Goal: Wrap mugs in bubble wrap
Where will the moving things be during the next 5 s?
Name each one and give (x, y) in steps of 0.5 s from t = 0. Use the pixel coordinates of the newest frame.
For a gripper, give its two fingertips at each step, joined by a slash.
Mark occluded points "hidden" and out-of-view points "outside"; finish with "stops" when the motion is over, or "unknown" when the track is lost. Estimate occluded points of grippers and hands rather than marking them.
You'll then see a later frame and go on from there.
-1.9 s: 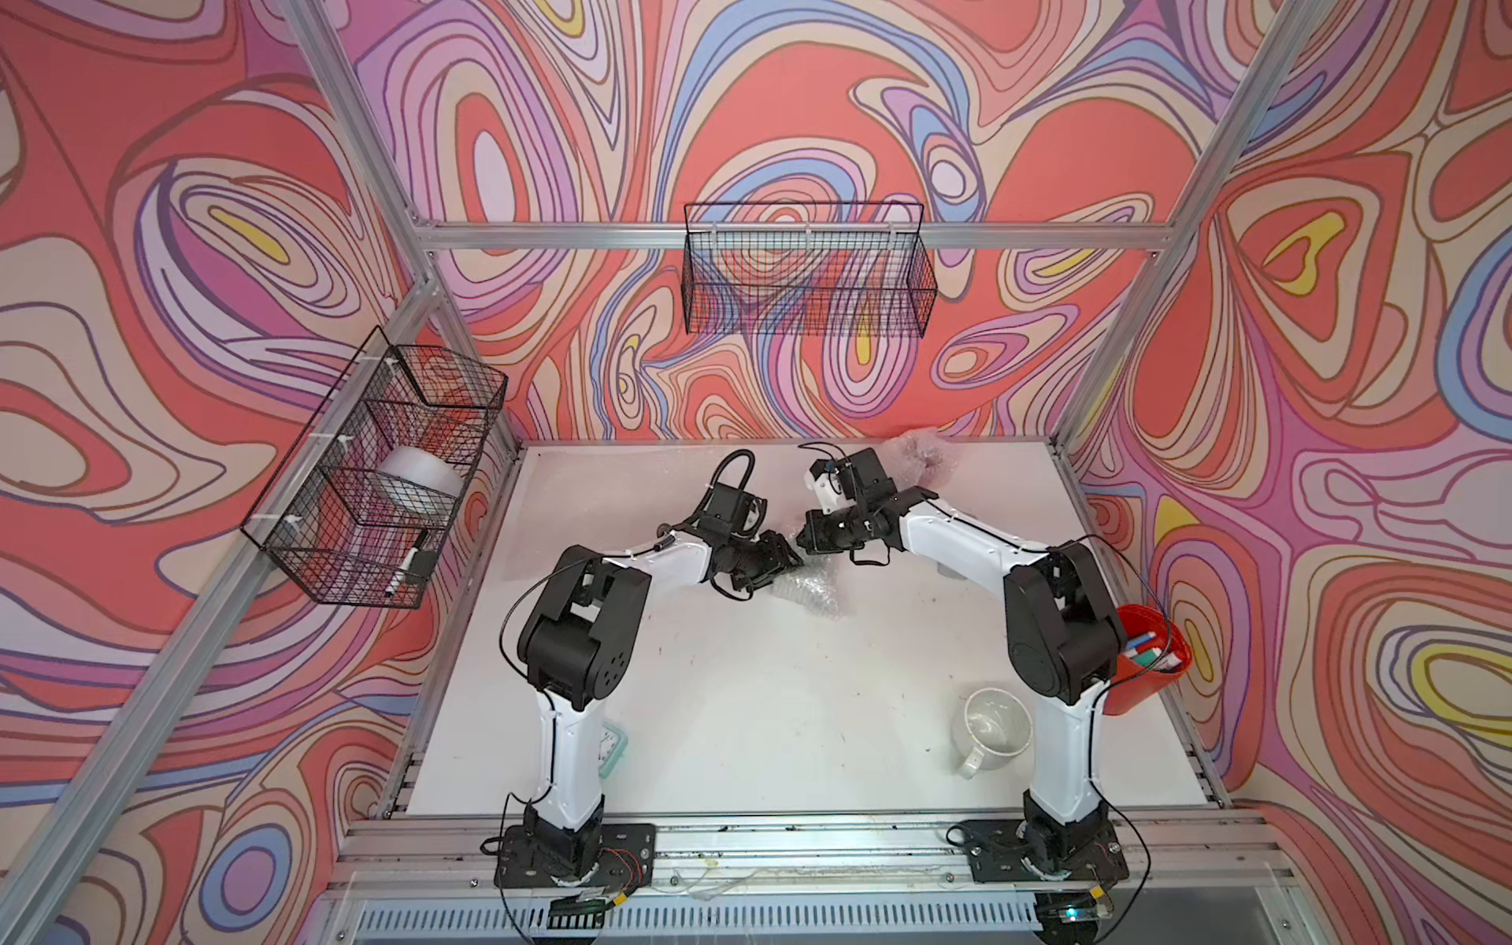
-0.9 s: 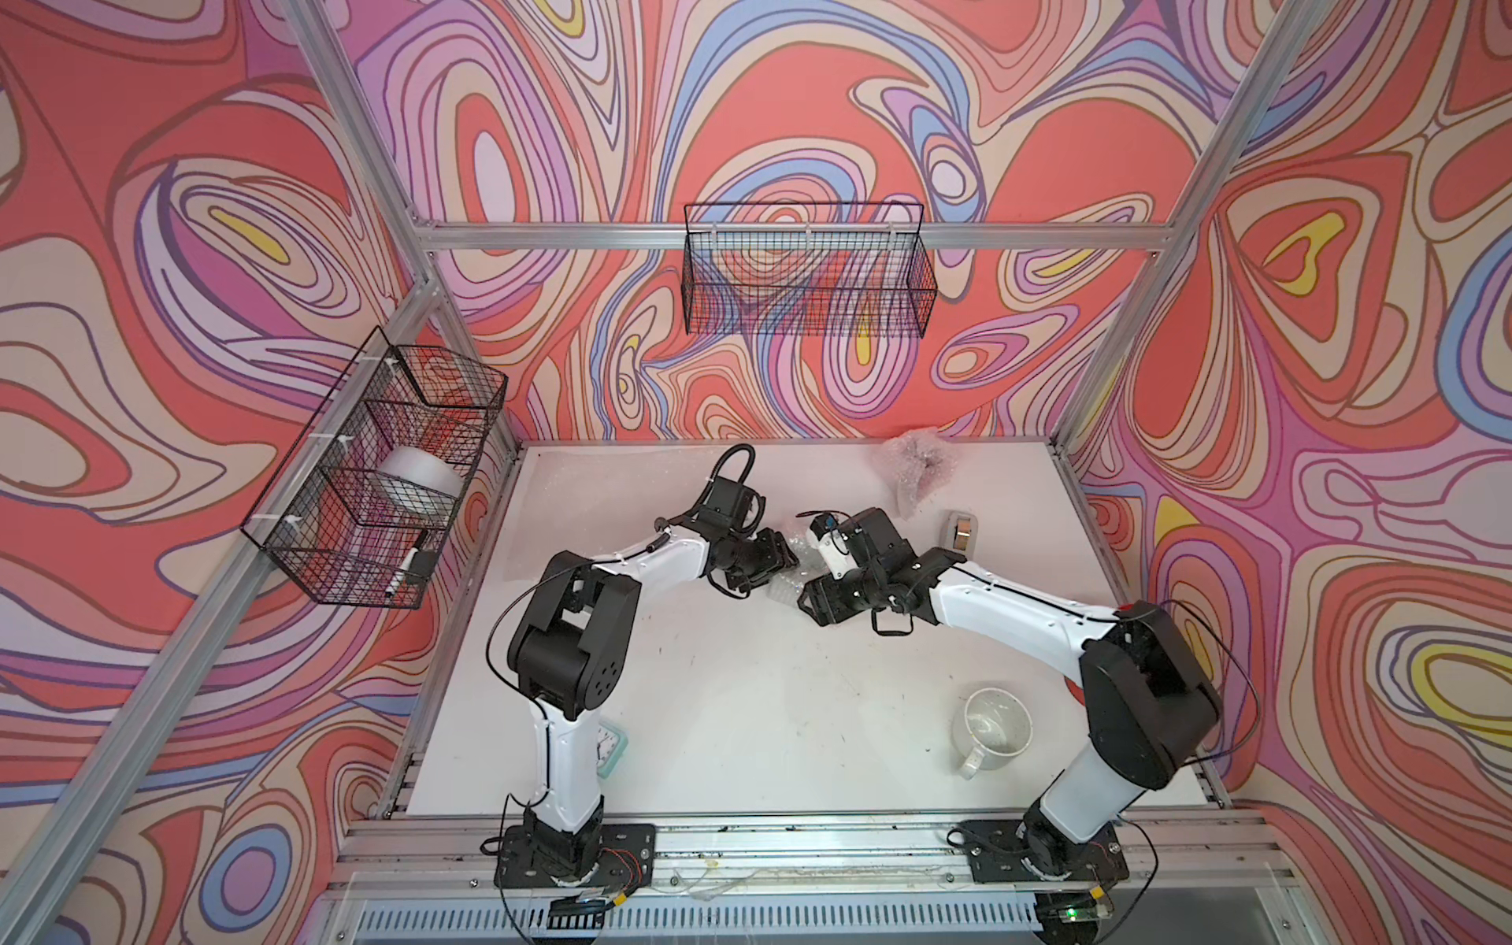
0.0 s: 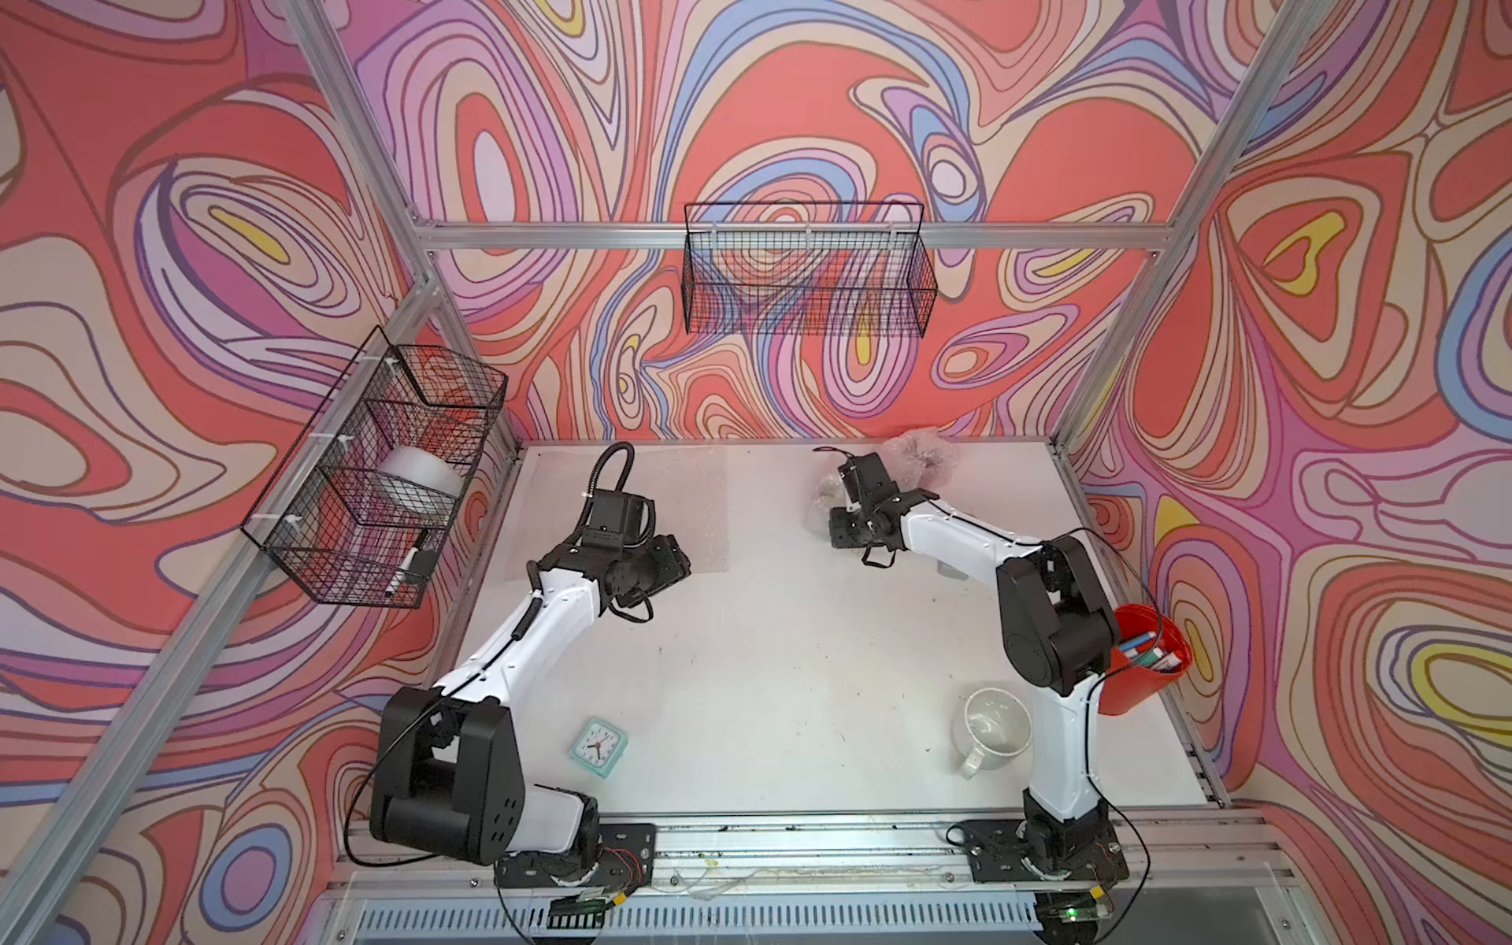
bubble-wrapped mug: (846, 498) (855, 472) stops
clear bubble wrap sheet: (624, 517) (624, 517) (624, 517) (626, 518) (633, 519) (677, 558) (724, 606) (735, 619) (735, 619) (735, 619) (719, 617)
robot's left gripper: (656, 581)/(688, 563) (653, 586)/(686, 570) (684, 580)/(719, 576) (705, 548)/(738, 547) (710, 559)/(732, 561) (747, 588)/(747, 588) (842, 676)/(856, 677) (811, 603)/(844, 602) (750, 597)/(783, 593) (689, 588)/(719, 576) (618, 595)/(644, 573)
robot's right gripper: (836, 530)/(856, 530) (836, 496)/(865, 493) (902, 552)/(933, 556) (931, 620)/(967, 624) (934, 624)/(968, 627) (954, 605)/(979, 610) (977, 629)/(1005, 639) (953, 731)/(992, 744) (960, 760)/(995, 777) (961, 712)/(972, 717) (774, 623)/(784, 622)

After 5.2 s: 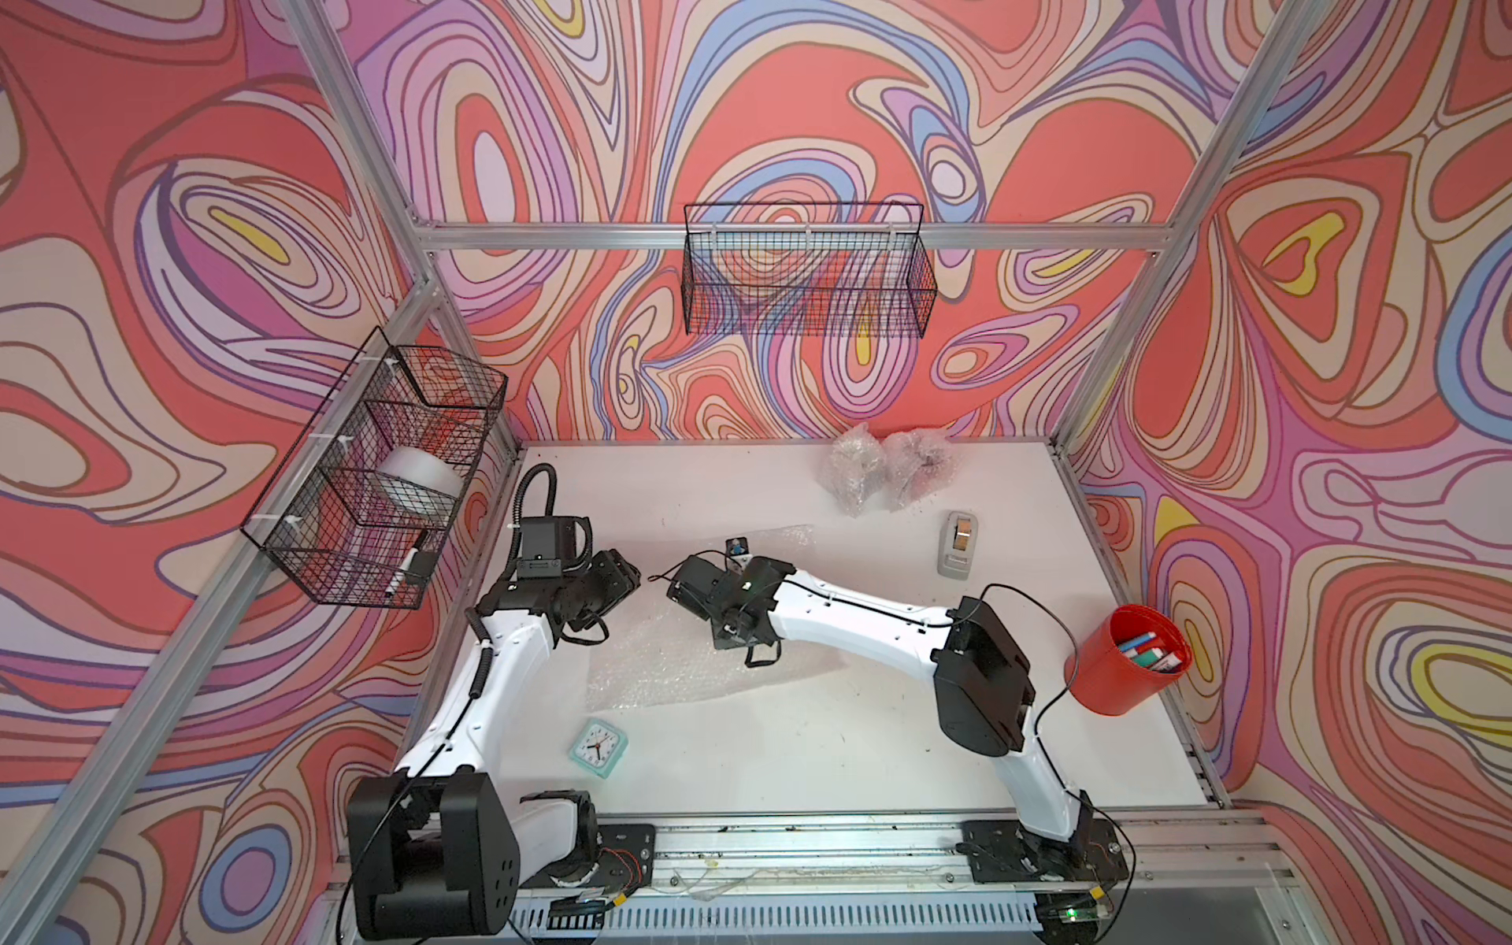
clear bubble wrap sheet: (711, 617) (688, 621) (681, 621) (679, 620) (678, 619) (678, 619) (705, 619) (779, 620) (791, 621) stops
white mug: hidden hidden hidden hidden (667, 603) (669, 605) (698, 604) (776, 603) (789, 605) stops
robot's left gripper: (611, 595)/(638, 573) (594, 606)/(619, 581) (574, 605)/(597, 578) (580, 611)/(603, 582) (628, 592)/(660, 573) (646, 574)/(684, 563) (627, 572)/(670, 560) (708, 578)/(759, 578) (786, 581)/(839, 594) stops
robot's right gripper: (745, 620)/(754, 619) (713, 614)/(722, 611) (678, 599)/(687, 596) (668, 636)/(688, 628) (752, 579)/(780, 580) (770, 594)/(793, 598) (794, 601)/(794, 601) (898, 622)/(907, 625) (904, 676)/(935, 690) (890, 687)/(919, 701) (890, 690)/(898, 694)

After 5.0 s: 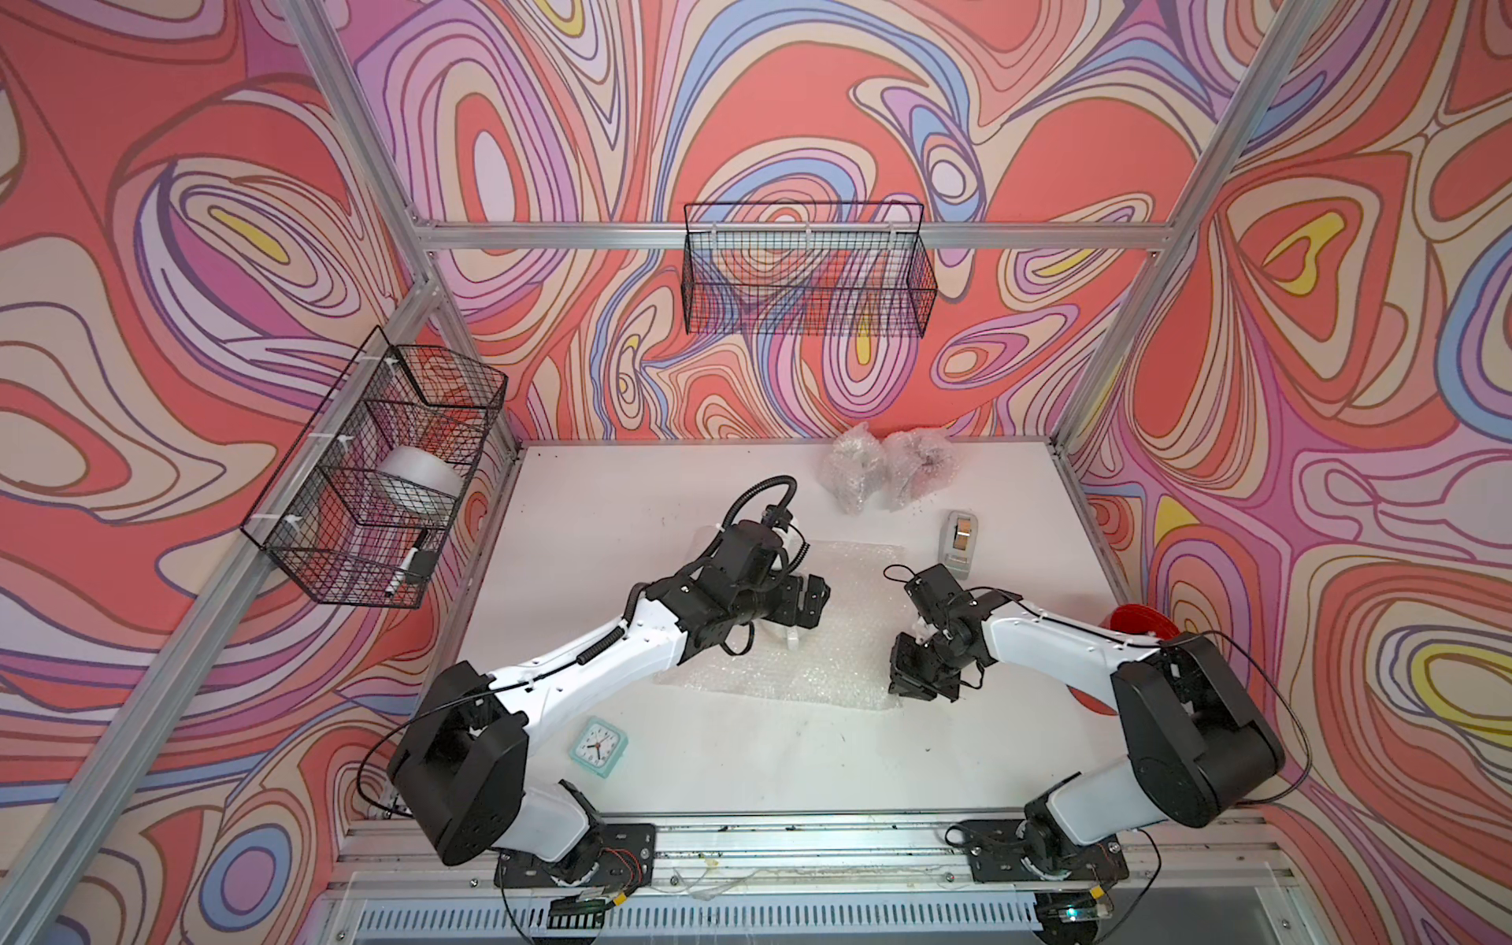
clear bubble wrap sheet: (791, 621) (777, 617) (758, 612) (756, 612) (754, 612) (754, 612) (755, 612) stops
robot's left gripper: (775, 579)/(828, 593) (770, 611)/(818, 624) (769, 606)/(810, 619) (756, 589)/(792, 599) (751, 590)/(788, 598) (749, 591)/(787, 597) (742, 596)/(789, 598) (756, 598)/(793, 600) (771, 605)/(806, 609) stops
robot's right gripper: (890, 689)/(896, 693) (842, 608)/(842, 608) (795, 585)/(795, 585) (790, 588)/(790, 588) (793, 570)/(810, 577) (807, 596)/(837, 602) (799, 607)/(829, 612) (851, 527)/(886, 548) (855, 527)/(890, 545) (859, 533)/(887, 545) (874, 536)/(885, 540)

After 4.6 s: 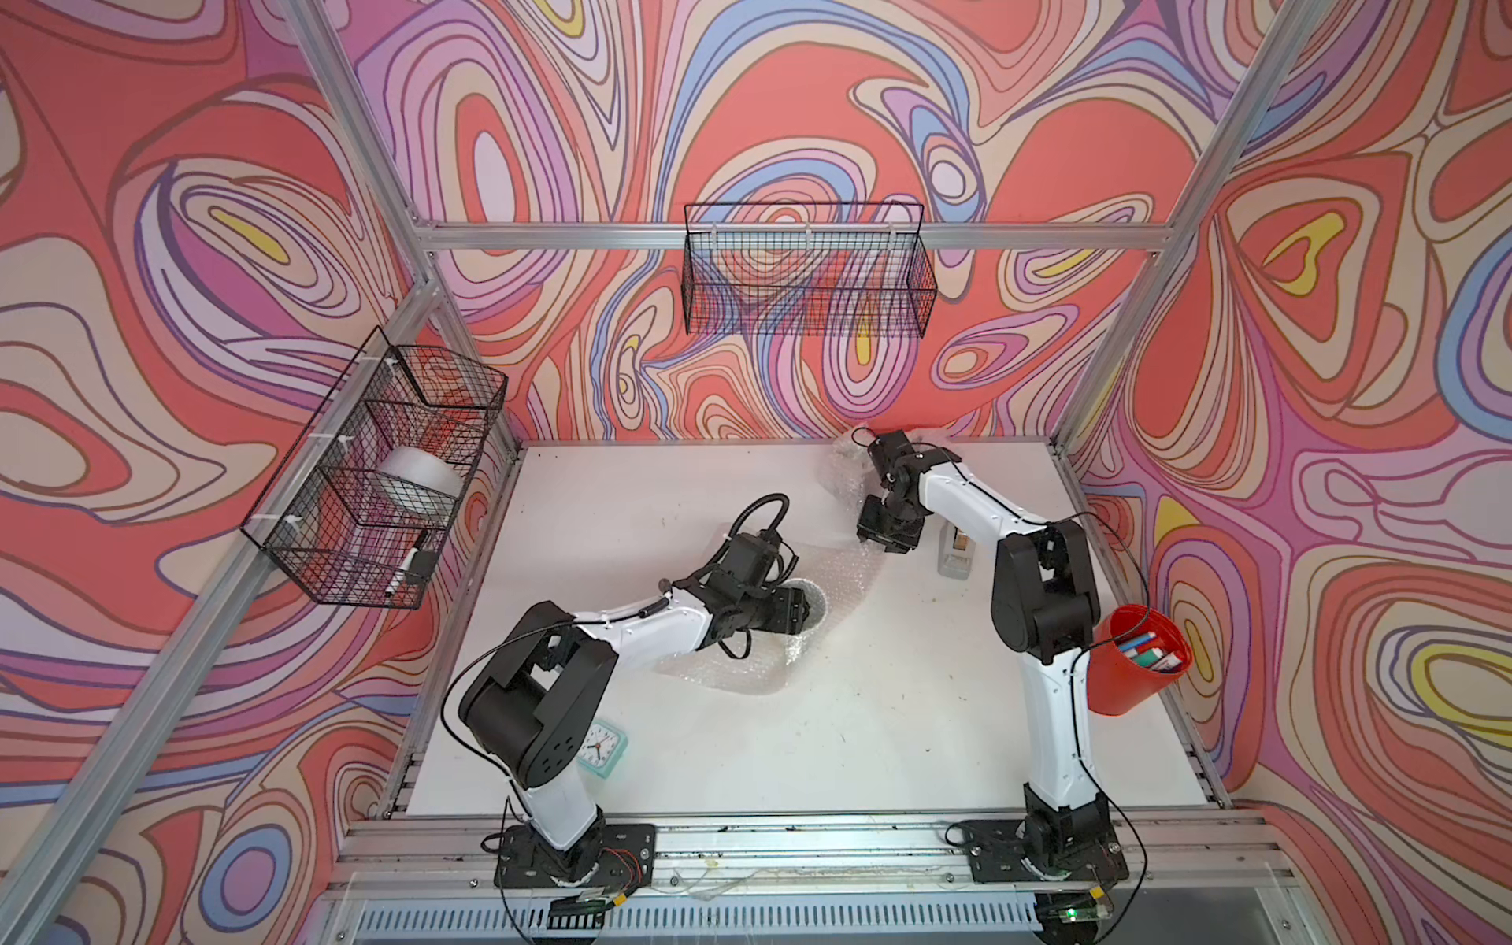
robot's left gripper: (774, 607)/(809, 612) (776, 604)/(811, 609) (776, 604)/(811, 609) (776, 604)/(811, 609) (776, 604)/(811, 609) (776, 605)/(809, 609) (776, 606)/(804, 607) (768, 602)/(788, 600) stops
robot's right gripper: (864, 540)/(886, 548) (876, 530)/(887, 535) (870, 528)/(900, 539) (877, 535)/(906, 543) (890, 539)/(891, 539) (864, 519)/(865, 519) (806, 557)/(807, 558) (798, 605)/(799, 605) (785, 615)/(785, 615) (789, 613)/(791, 613) (814, 581)/(825, 580)

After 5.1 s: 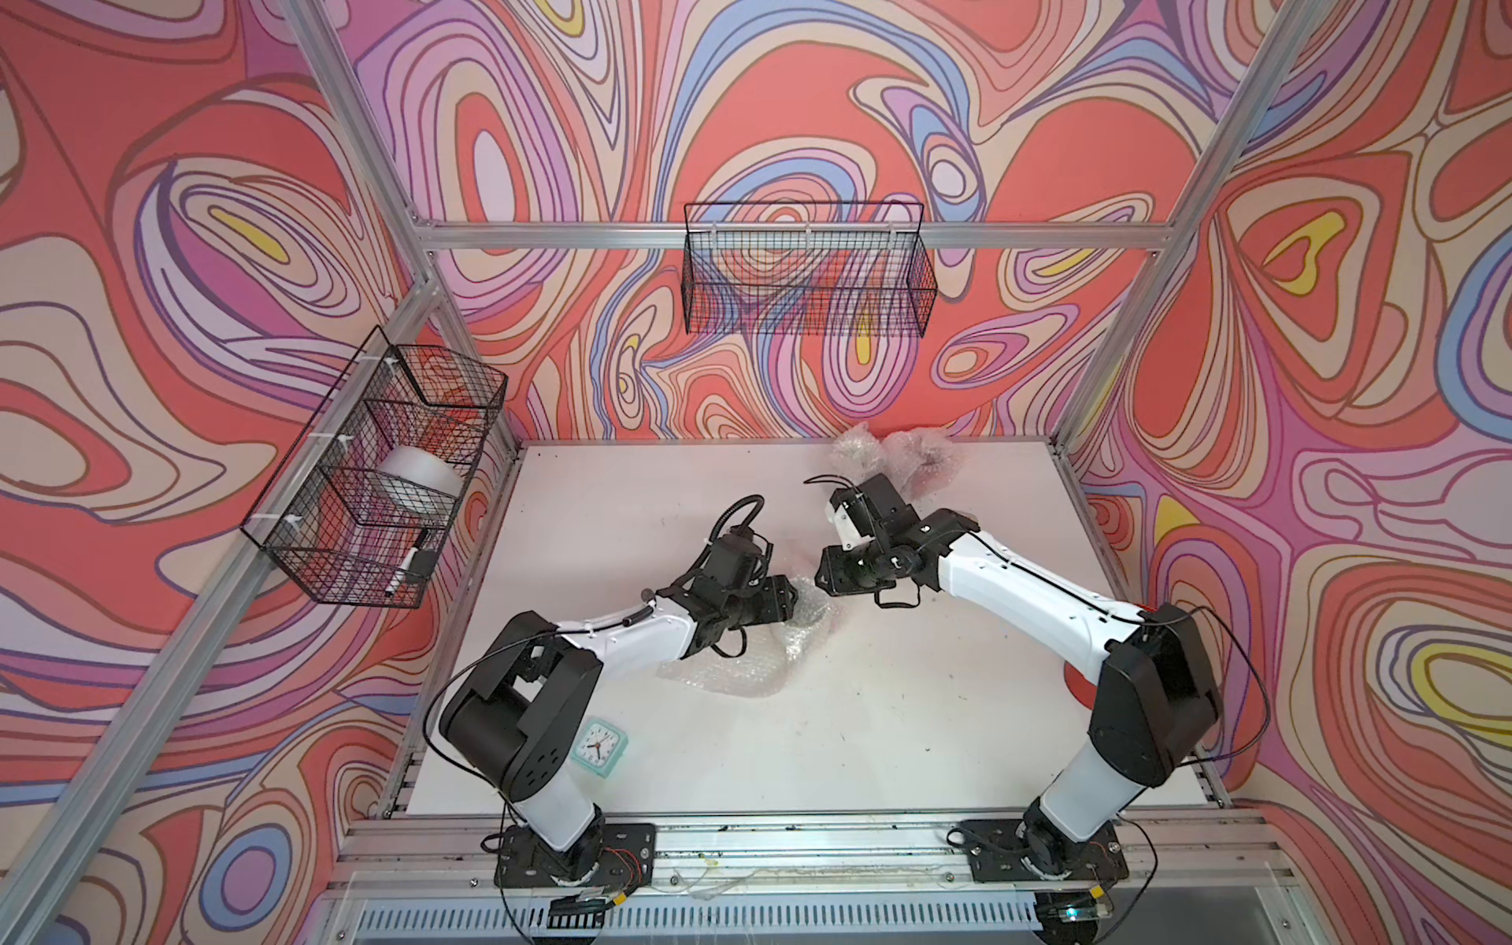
robot's left gripper: (764, 600)/(797, 596) (764, 599)/(796, 594) (703, 577)/(733, 569) (695, 542)/(722, 537) (696, 549)/(724, 545) (716, 553)/(723, 552) (733, 544)/(734, 544) (784, 575)/(784, 575) (789, 601)/(790, 601) (793, 608)/(794, 607) (794, 616)/(804, 615)
robot's right gripper: (817, 581)/(835, 580) (817, 603)/(839, 599) (813, 608)/(833, 603) (813, 606)/(828, 601) (811, 606)/(825, 600) (810, 605)/(823, 600) (809, 605)/(822, 600) (799, 605)/(815, 600) (796, 607)/(825, 602) (791, 580)/(828, 579) (794, 594)/(828, 594)

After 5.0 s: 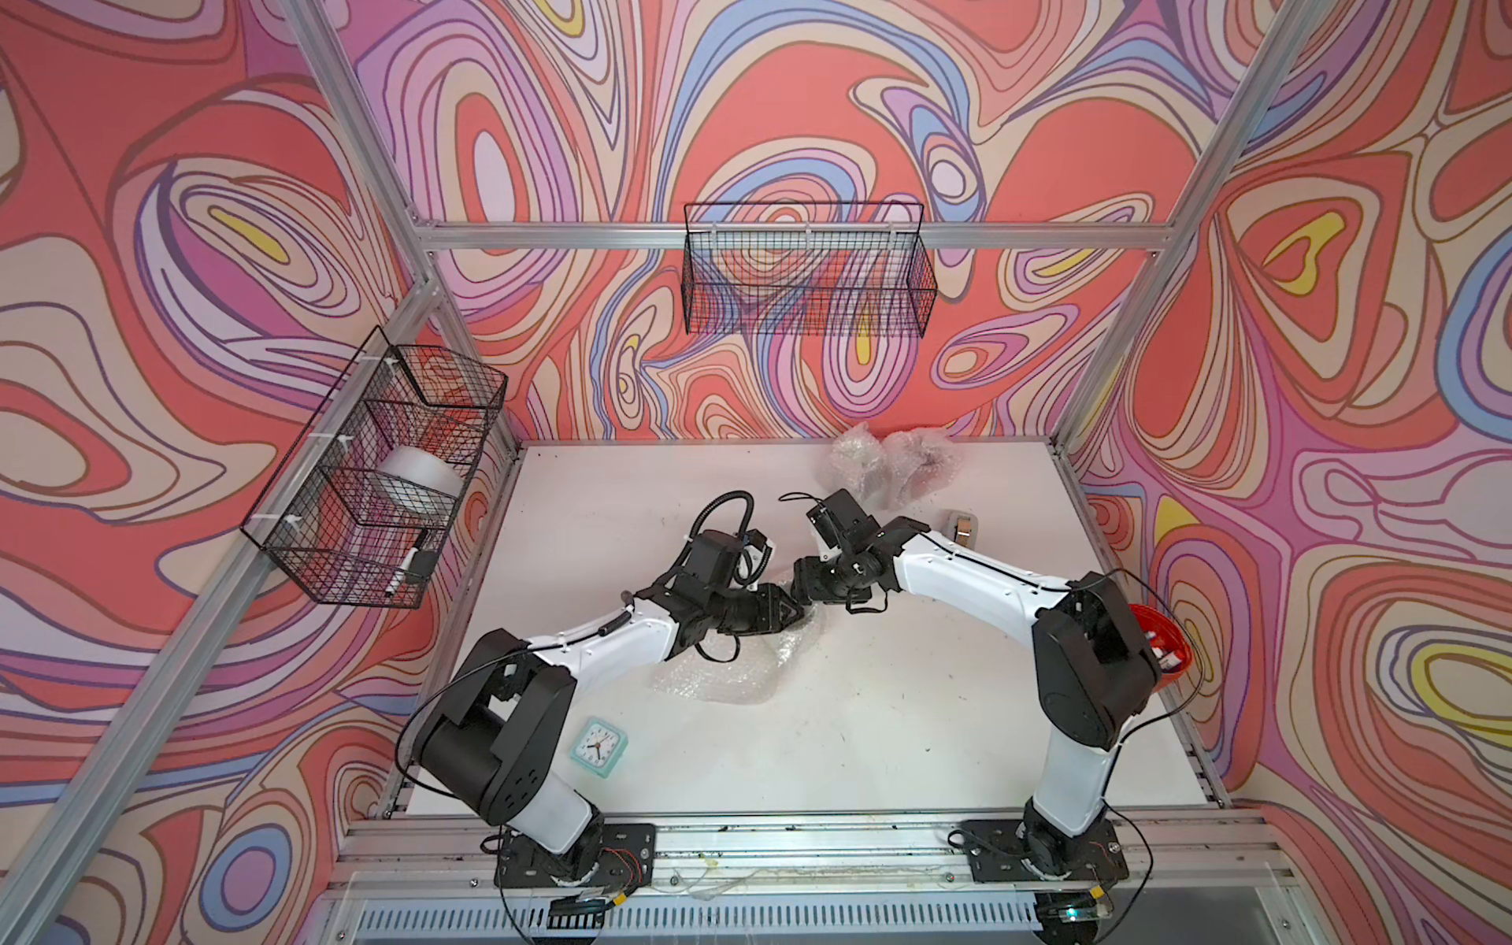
clear bubble wrap sheet: (735, 640) (737, 640) (737, 641) (737, 644) (737, 645) (739, 648) (740, 651) (740, 652) (744, 652) (755, 644) (769, 631)
robot's left gripper: (794, 616)/(804, 615) (799, 610)/(808, 610) (747, 590)/(770, 591) (755, 619)/(777, 620) (756, 622)/(778, 623) (738, 617)/(750, 617) (653, 650)/(678, 641) (649, 673)/(681, 662) (655, 688)/(684, 678) (680, 671)/(680, 671) (750, 615)/(750, 615)

